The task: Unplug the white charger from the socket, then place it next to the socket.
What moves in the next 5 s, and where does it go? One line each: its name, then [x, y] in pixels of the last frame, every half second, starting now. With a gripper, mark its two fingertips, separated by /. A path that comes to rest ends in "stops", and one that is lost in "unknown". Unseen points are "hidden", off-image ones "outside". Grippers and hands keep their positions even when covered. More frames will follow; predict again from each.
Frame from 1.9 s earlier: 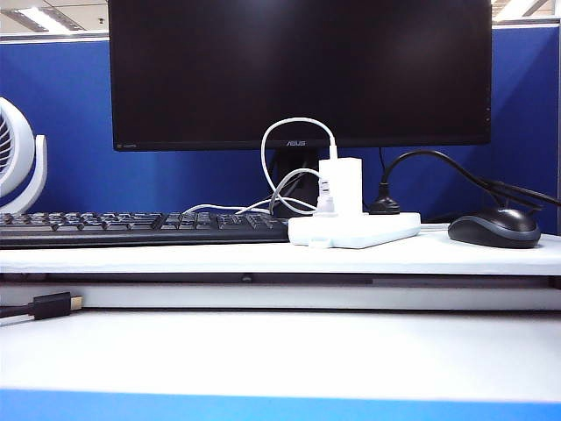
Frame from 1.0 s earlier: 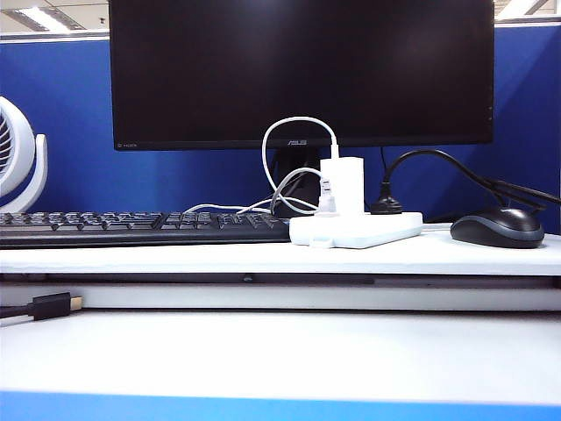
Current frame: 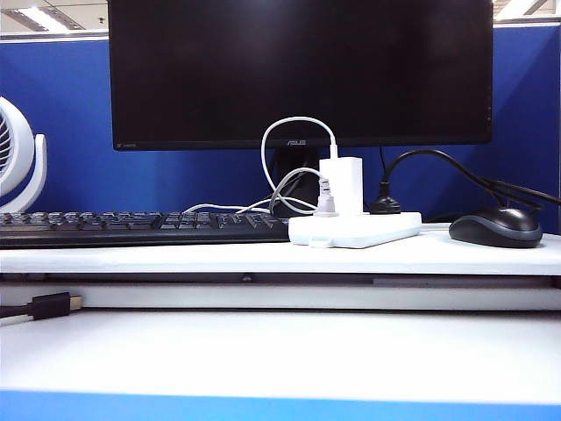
robot's left gripper: outside [189, 46]/[189, 46] [276, 110]/[276, 110] [297, 132]/[297, 132] [337, 139]/[337, 139] [341, 157]/[341, 157] [364, 183]/[364, 183] [353, 208]/[353, 208] [357, 213]/[357, 213] stops
robot's right gripper: outside outside [370, 65]/[371, 66] [321, 120]/[350, 134] [319, 153]/[346, 163] [322, 174]/[344, 180] [327, 176]/[342, 180] [326, 176]/[341, 179] [325, 176]/[340, 179] [324, 176]/[337, 178] [321, 174]/[336, 176]

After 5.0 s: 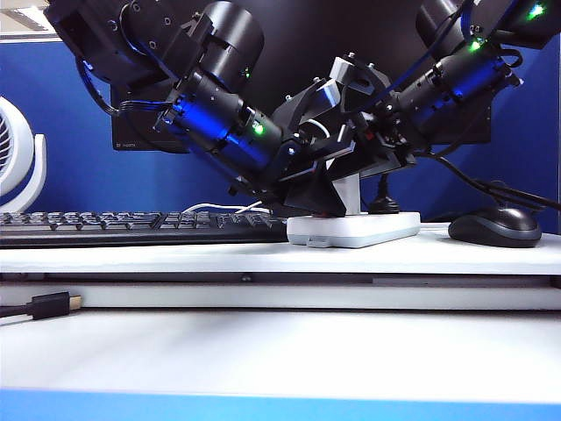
white charger: [339, 187] [342, 186] [342, 186] [345, 185] [345, 185] [334, 140] [335, 111] [346, 85] [319, 66] [295, 102] [277, 150]
robot's left gripper: [357, 216]/[357, 216] [358, 217]/[358, 217] [358, 217]/[358, 217] [360, 219]/[360, 219] [360, 219]/[360, 219] [359, 214]/[359, 214] [359, 218]/[359, 218] [350, 153]/[350, 153] [286, 13]/[286, 13] outside outside
robot's right gripper: [321, 174]/[336, 176] [327, 174]/[341, 174] [327, 173]/[342, 173] [327, 169]/[341, 170] [327, 168]/[341, 170] [324, 146]/[338, 148] [325, 115]/[340, 117] [337, 71]/[353, 76] [319, 36]/[333, 51] [288, 72]/[302, 95] [267, 133]/[283, 156]

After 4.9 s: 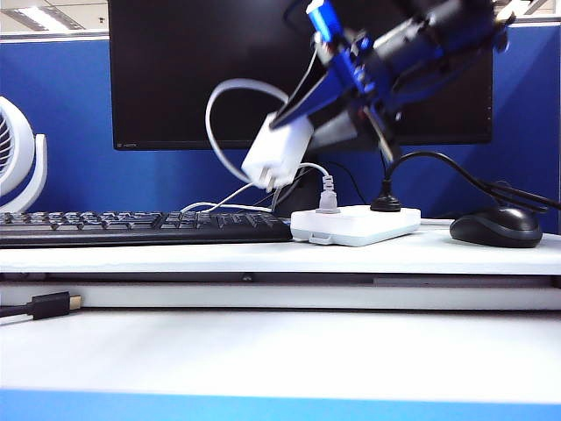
white charger: [278, 150] [275, 151] [290, 148] [377, 133] [416, 175] [406, 202] [403, 214] [399, 224] [395, 230] stops
robot's right gripper: [269, 122]/[284, 146] [267, 158]/[283, 181] [267, 113]/[282, 139] [359, 106]/[378, 125] [402, 164]/[428, 179] [395, 191]/[420, 208] [381, 194]/[411, 217] [382, 179]/[428, 212] [408, 123]/[438, 144] outside outside

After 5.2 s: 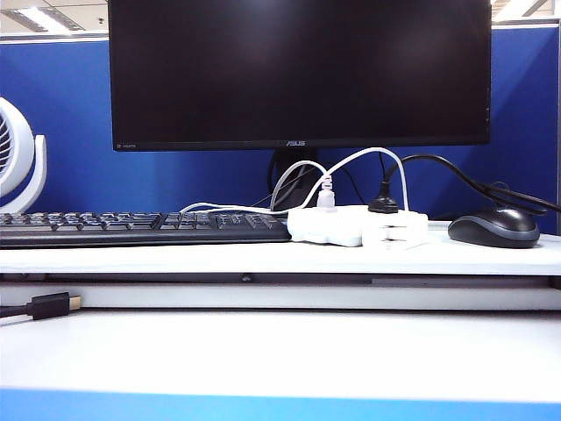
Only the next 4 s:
robot's left gripper: outside [7, 99]/[7, 99] [19, 223]/[19, 223] [18, 242]/[18, 242] [18, 242]/[18, 242] [18, 241]/[18, 241] outside outside outside

